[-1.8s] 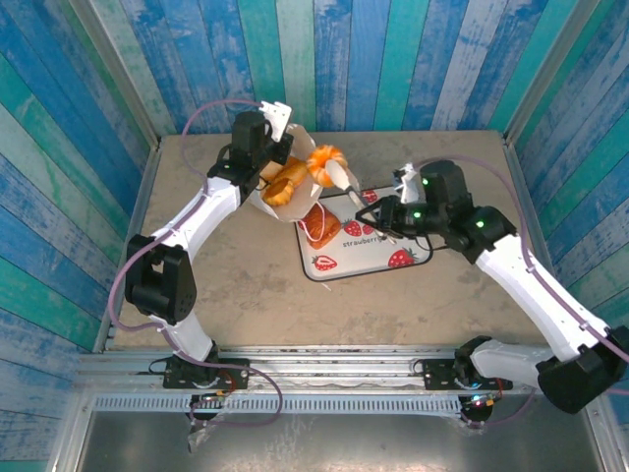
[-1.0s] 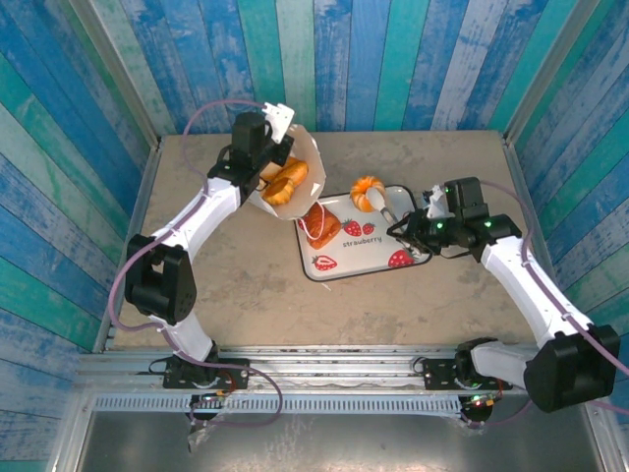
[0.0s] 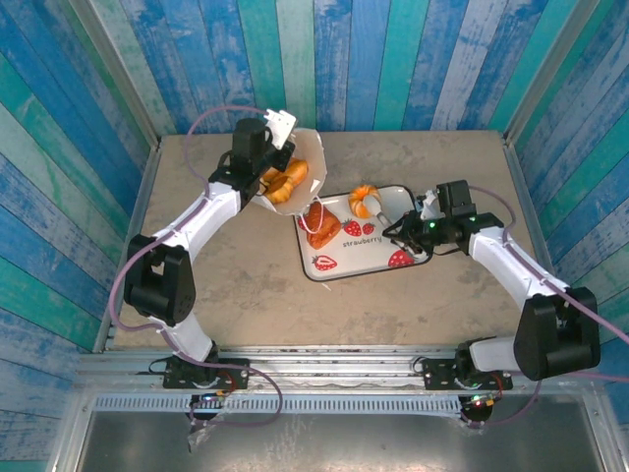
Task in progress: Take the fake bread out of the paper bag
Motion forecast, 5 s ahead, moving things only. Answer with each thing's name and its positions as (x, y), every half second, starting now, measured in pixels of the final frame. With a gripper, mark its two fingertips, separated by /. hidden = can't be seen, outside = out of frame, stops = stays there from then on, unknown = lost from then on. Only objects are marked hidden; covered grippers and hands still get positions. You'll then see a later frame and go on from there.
white paper bag: (280, 172) (280, 173) (280, 173) (280, 174) (281, 176) (280, 178) (278, 180) (277, 182) stops
white-tipped tongs: (388, 225) (378, 228) (376, 226) (381, 227) (372, 220) (338, 205) (321, 206) (313, 209) (308, 209) (311, 209) (321, 205)
pumpkin-shaped bun: (365, 202) (353, 207) (352, 209) (351, 210) (352, 210) (352, 210) hidden (352, 210) stops
small golden croissant: (280, 190) (280, 191) (280, 191) (280, 191) (281, 191) (279, 193) (277, 195) (276, 196) (275, 197) (280, 192) (292, 181)
large oval loaf: (289, 175) (290, 176) (290, 176) (290, 176) (290, 177) (289, 178) (288, 179) (288, 180) (287, 181) (283, 180) (277, 179)
pale twisted bread: (269, 176) (269, 177) (269, 177) (269, 177) (268, 179) (265, 182) (262, 184) (262, 185) (262, 185) (260, 187) (256, 190)
robot's right gripper: (385, 234)/(391, 240) (372, 236)/(379, 241) (368, 235)/(377, 244) (378, 238)/(388, 247) (378, 232)/(387, 238) (333, 218)/(342, 220) (318, 218)/(329, 221) (312, 217)/(324, 220) (301, 219)/(314, 223) (305, 220)/(312, 222) (317, 215)/(324, 216)

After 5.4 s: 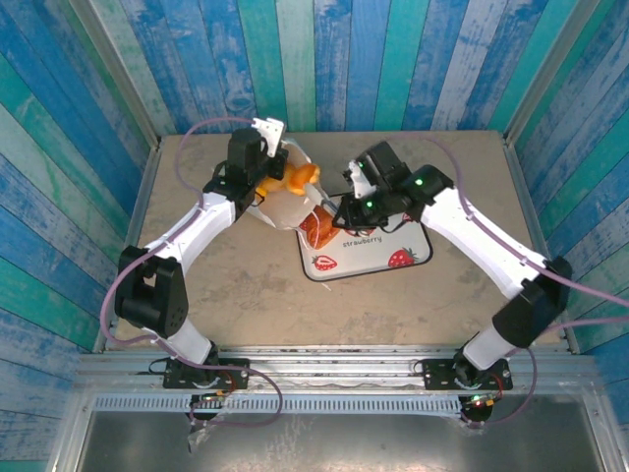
white-tipped tongs: (333, 209) (370, 224) (406, 239) (418, 244) (420, 245) (410, 239) (400, 233) stops
small golden croissant: (303, 178) (343, 197) (384, 216) (396, 227) (400, 232) (398, 225) (388, 220) (385, 220) (381, 220) stops
robot's right gripper: (334, 224)/(342, 224) (382, 238)/(391, 239) (405, 257)/(414, 258) (414, 263)/(423, 264) (413, 265)/(424, 266) (403, 252)/(418, 255) (389, 240)/(402, 242) (393, 226)/(406, 229) (396, 242)/(409, 246) stops

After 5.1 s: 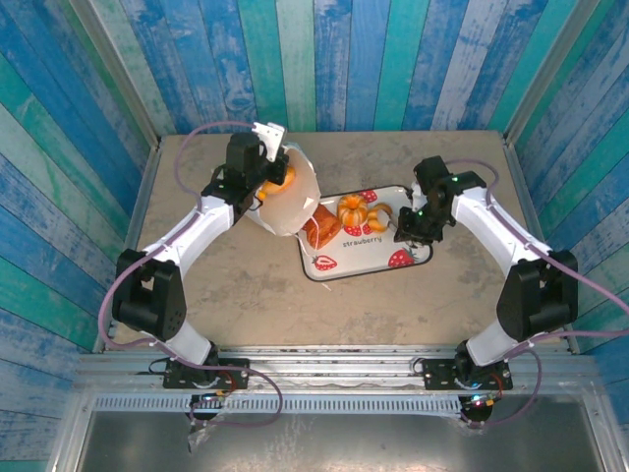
white-tipped tongs: (397, 229) (400, 216) (399, 214) (393, 212) (350, 208) (307, 204) (281, 197) (275, 193) (270, 194) (271, 195) (280, 197)
small golden croissant: (379, 217) (382, 204) stops
robot's right gripper: (396, 239)/(406, 242) (396, 227)/(405, 229) (392, 229)/(406, 232) (396, 222)/(411, 226) (338, 213)/(353, 214) (296, 220)/(309, 221) (279, 205)/(292, 209) (273, 201)/(285, 208) (268, 201)/(279, 208) (269, 203)/(275, 207) (279, 208)/(286, 211)

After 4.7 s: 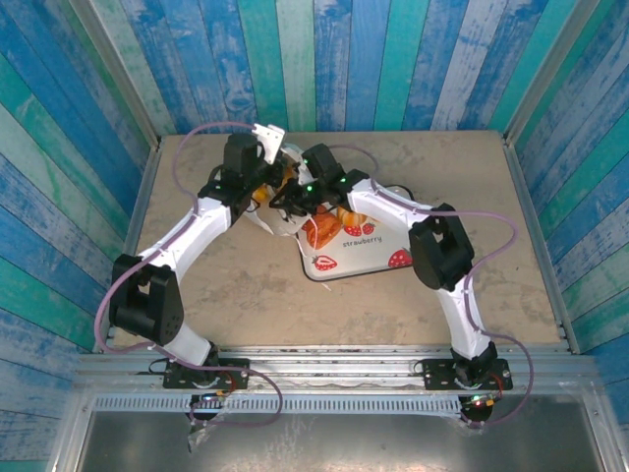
white-tipped tongs: (272, 196) (287, 199) (295, 204) (304, 209) (324, 223) (362, 225) (401, 242) (420, 255) (423, 255) (422, 252) (419, 248)
large oval loaf: (276, 181) (280, 182) (278, 181) (275, 181) (286, 194) (325, 187) (371, 209) (396, 234) (400, 241) stops
pale twisted bread: (257, 194) (258, 193) (261, 199) (264, 206) stops
robot's left gripper: (281, 153)/(281, 153) (280, 149)/(280, 149) (275, 147)/(275, 147) stops
robot's right gripper: (272, 205)/(278, 208) (285, 210)/(291, 213) (295, 216)/(302, 218) (302, 222)/(310, 223) (323, 240)/(331, 240) (353, 244)/(361, 244) (400, 257)/(409, 259) (417, 268)/(427, 269) (422, 271)/(431, 272) (422, 267)/(432, 267) (419, 261)/(435, 261)

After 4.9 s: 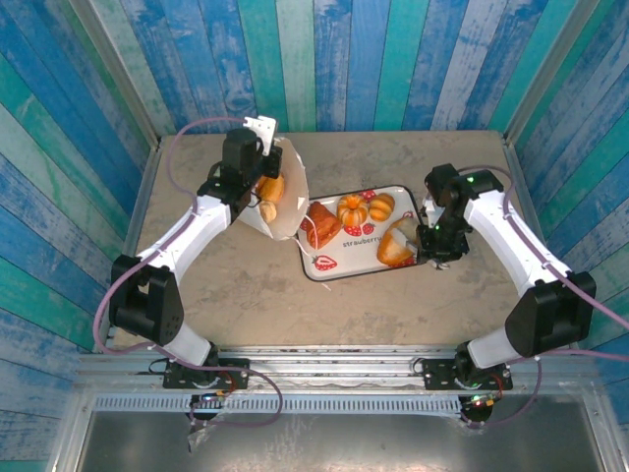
white paper bag: (265, 188) (265, 188) (265, 188) (266, 188) (266, 189) (264, 191) (262, 195) (259, 201) (255, 206) stops
white-tipped tongs: (419, 249) (420, 244) (428, 236) (378, 227) (328, 218) (308, 222) (297, 229) (291, 233) (286, 237) (283, 241) (292, 231)
pale twisted bread: (263, 206) (263, 206) (263, 206) (264, 207) (265, 207) (262, 210) (259, 213) (257, 219) (255, 224) (255, 223) (258, 212)
robot's left gripper: (272, 143)/(272, 143) (273, 143)/(273, 143) (273, 143)/(273, 143) (273, 143)/(273, 143) (274, 145)/(275, 145) (275, 149)/(275, 149) (272, 155)/(272, 155) (270, 160)/(270, 160) (272, 164)/(272, 164) (273, 164)/(273, 164) (266, 166)/(267, 166)
robot's right gripper: (419, 262)/(435, 262) (419, 256)/(436, 257) (426, 247)/(442, 248) (397, 235)/(410, 236) (329, 233)/(341, 232) (307, 231)/(317, 230) (296, 239)/(307, 238) (291, 242)/(303, 240) (287, 248)/(300, 247) (286, 253)/(296, 252) (294, 245)/(303, 243)

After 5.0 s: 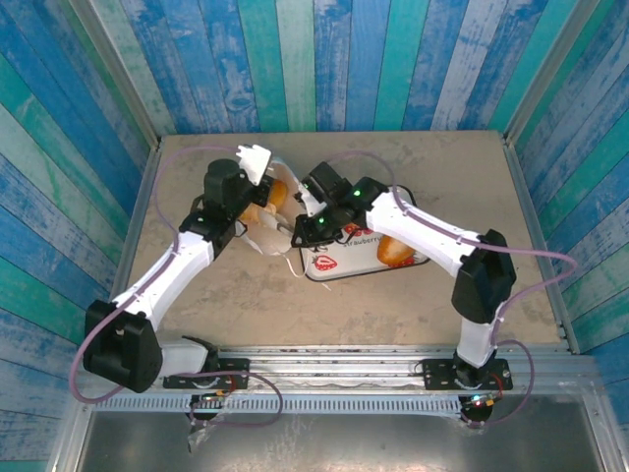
white-tipped tongs: (292, 231) (311, 230) (363, 237) (393, 252) (388, 257) (382, 262) (372, 268) (365, 267) (362, 264) (361, 261) (364, 258)
pale twisted bread: (258, 212) (274, 202) (325, 198) (367, 215) (366, 229) (365, 242) (357, 249) (351, 250) stops
curved golden bread: (268, 197) (255, 208) (255, 206) (255, 208) (257, 209) stops
robot's right gripper: (293, 245)/(302, 244) (312, 246)/(321, 243) (362, 253)/(371, 251) (392, 267)/(402, 265) (393, 273)/(403, 272) (382, 281)/(395, 278) (369, 289)/(384, 284) (365, 284)/(381, 280) (367, 275)/(383, 271) (365, 272)/(380, 268) (365, 273)/(376, 269)

